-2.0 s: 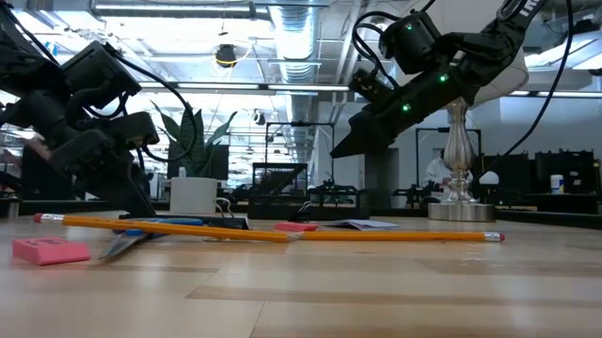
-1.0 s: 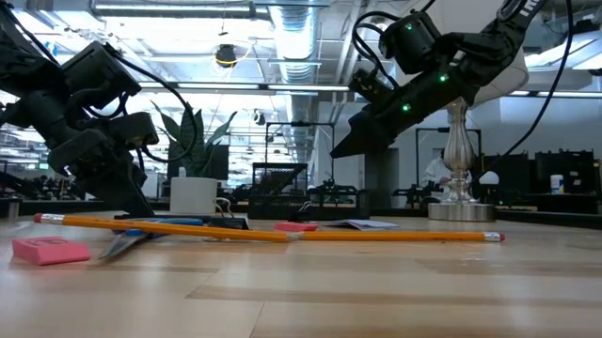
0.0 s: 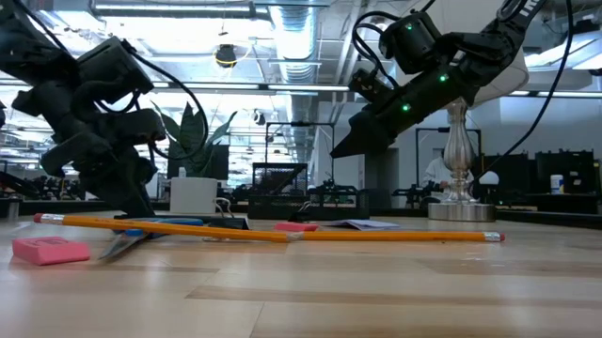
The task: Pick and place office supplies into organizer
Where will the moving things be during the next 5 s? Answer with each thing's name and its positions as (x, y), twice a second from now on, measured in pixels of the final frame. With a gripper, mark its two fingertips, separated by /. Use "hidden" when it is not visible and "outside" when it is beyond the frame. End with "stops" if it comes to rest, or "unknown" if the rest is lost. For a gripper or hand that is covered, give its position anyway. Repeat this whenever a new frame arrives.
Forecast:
black pen: (167, 218) (187, 200) (207, 183) (228, 165) (235, 141) (247, 134) (262, 145) (270, 150) stops
robot's left gripper: (148, 222)/(145, 222) (159, 211)/(156, 212) (178, 192)/(175, 193) (200, 163)/(199, 165) (209, 136)/(208, 138) (223, 123)/(222, 125) (243, 136)/(241, 139) (247, 136)/(244, 139) (250, 139)/(247, 142) (256, 137)/(252, 140) (256, 136)/(253, 138)

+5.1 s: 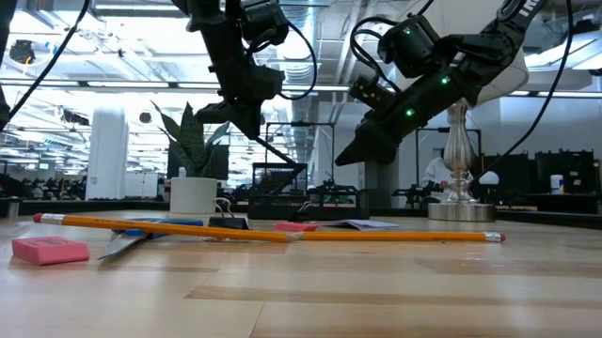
black pen: (274, 150) (271, 152) (273, 178) (276, 184) stops
robot's left gripper: (256, 135)/(253, 138) (255, 139)/(251, 142) (255, 160)/(251, 163) (258, 159)/(251, 165) (256, 140)/(246, 150) (258, 62)/(256, 61) (221, 54)/(220, 46) (198, 43)/(194, 34) (198, 39)/(194, 30) stops
robot's right gripper: (336, 163)/(338, 160) (336, 163)/(338, 160) (337, 164)/(339, 161) (338, 165)/(340, 162) (338, 165)/(340, 162) (335, 161)/(337, 159) (330, 110)/(329, 112) (392, 104)/(389, 110) (441, 156)/(439, 160) (446, 163)/(444, 166) (449, 157)/(443, 163)

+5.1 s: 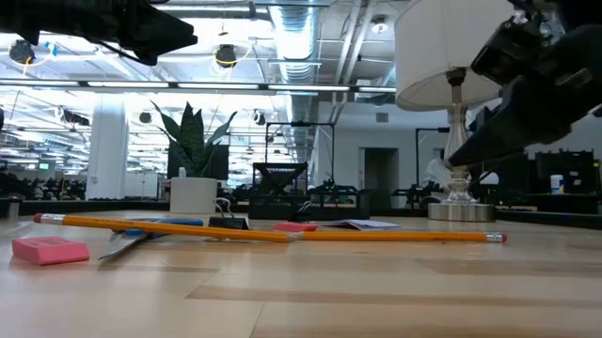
robot's right gripper: (461, 159)/(452, 164) (507, 186)/(493, 190) (519, 193)/(505, 197) (524, 220)/(509, 221) (527, 235)/(514, 236) (541, 238)/(519, 237) (522, 229)/(504, 228) (528, 231)/(509, 231) (518, 242)/(501, 240) (510, 243)/(493, 241) (502, 242)/(486, 240)

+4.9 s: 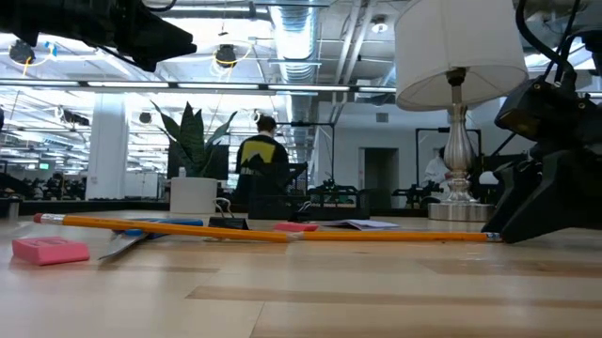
robot's right gripper: (502, 242)/(486, 240) (503, 243)/(486, 240) (494, 242)/(482, 240) (493, 242)/(483, 241) (495, 242)/(484, 241) (497, 243)/(486, 242) (504, 250)/(493, 249) (506, 252)/(494, 250) (505, 251)/(493, 250) (507, 255)/(495, 252) (500, 259)/(489, 256)

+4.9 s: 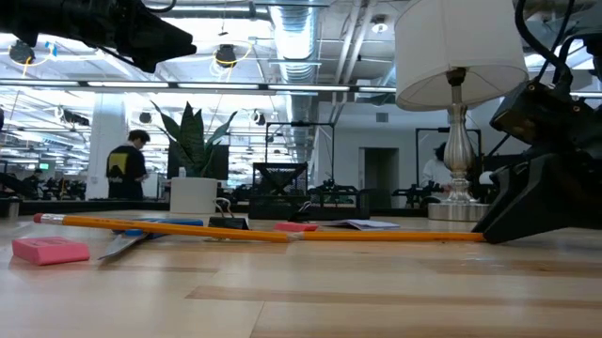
robot's right gripper: (500, 258)/(489, 255) (501, 260)/(489, 257) (499, 260)/(489, 256) (495, 258)/(489, 256) (494, 257)/(488, 255) (492, 256)/(487, 254) (492, 256)/(487, 254) (490, 254)/(485, 252) (486, 252)/(485, 252) stops

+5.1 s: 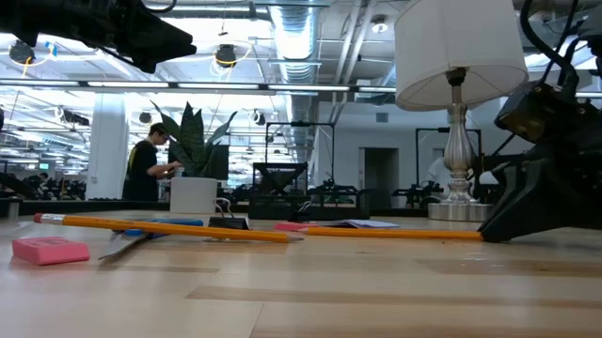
yellow pencil: (402, 234) (405, 221) (394, 208) (382, 196) (364, 171) (345, 146) (339, 133) (332, 126) (319, 138) (310, 148) (307, 155)
robot's right gripper: (488, 242)/(486, 241) (485, 222)/(483, 222) (476, 209)/(475, 209) (451, 195)/(450, 195) (422, 175)/(421, 175) (394, 135)/(393, 134) (380, 121)/(380, 121) (369, 115)/(368, 114) (348, 126)/(347, 126) (337, 128)/(337, 127) (330, 132)/(329, 132)

